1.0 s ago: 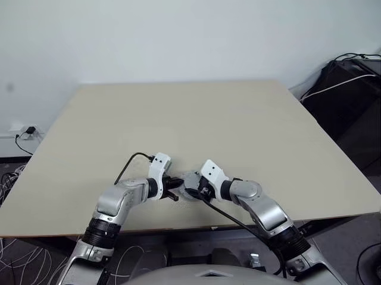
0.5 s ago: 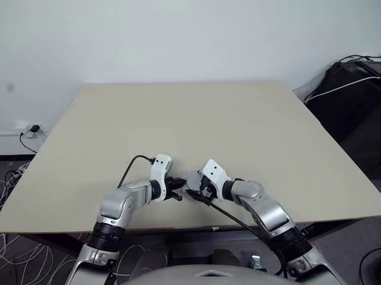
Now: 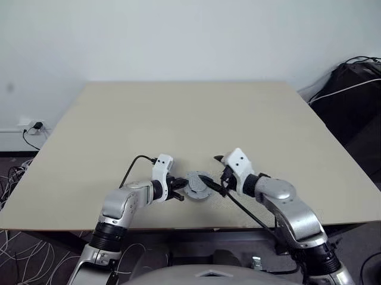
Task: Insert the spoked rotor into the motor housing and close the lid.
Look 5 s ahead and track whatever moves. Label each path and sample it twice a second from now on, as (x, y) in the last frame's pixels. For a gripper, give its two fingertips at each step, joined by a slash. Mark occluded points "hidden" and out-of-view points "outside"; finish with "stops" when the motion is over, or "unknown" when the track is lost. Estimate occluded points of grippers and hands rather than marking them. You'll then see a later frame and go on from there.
gray round lid: (198, 183) (197, 183) (195, 183) (193, 182) (190, 182) (187, 182) (186, 181) (186, 180) (185, 180) (181, 175) (175, 171)
gray motor housing: (198, 186) (197, 186) (195, 186) (193, 186) (191, 186) (189, 186) (188, 186) (188, 185) (187, 183) (183, 179) (176, 174)
left gripper: (189, 181)/(186, 188) (188, 181)/(184, 188) (186, 180)/(183, 188) (184, 179)/(181, 187) (181, 178)/(179, 186) (179, 177)/(177, 186) (179, 177)/(177, 185) (175, 170)/(173, 177) (172, 163)/(168, 169) (164, 161)/(163, 168) (163, 167)/(163, 175)
right gripper: (198, 175)/(214, 157) (204, 177)/(214, 171) (202, 180)/(204, 185) (197, 182)/(200, 188) (191, 183)/(197, 191) (189, 186)/(195, 194) (192, 187)/(198, 194) (193, 186)/(198, 193) (193, 185)/(198, 191) (189, 180)/(194, 187) (184, 175)/(188, 182)

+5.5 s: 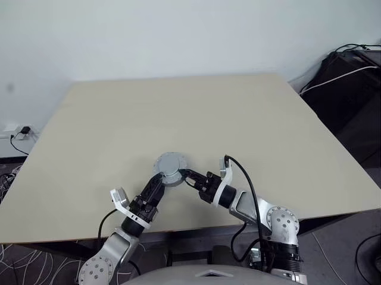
gray round lid: (169, 166) (166, 172) (164, 177) (147, 170) (128, 151) (130, 148) (132, 146) (133, 145) (133, 147) stops
gray motor housing: (170, 169) (167, 176) (165, 180) (148, 172) (129, 155) (131, 151) (132, 149) (133, 148) (133, 150) stops
left gripper: (162, 173)/(164, 182) (162, 174)/(163, 183) (161, 175)/(161, 183) (143, 167)/(143, 175) (126, 150)/(126, 158) (129, 144)/(129, 153) (133, 140)/(132, 150) (135, 136)/(134, 148) (135, 152)/(144, 163) (136, 168)/(154, 178) (129, 174)/(154, 182)
right gripper: (179, 170)/(183, 178) (175, 176)/(181, 184) (173, 180)/(179, 188) (186, 171)/(191, 178) (193, 186)/(212, 177) (191, 191)/(210, 176) (192, 192)/(210, 176) (192, 193)/(210, 176) (197, 190)/(217, 175) (202, 186)/(224, 174) (210, 182)/(233, 172)

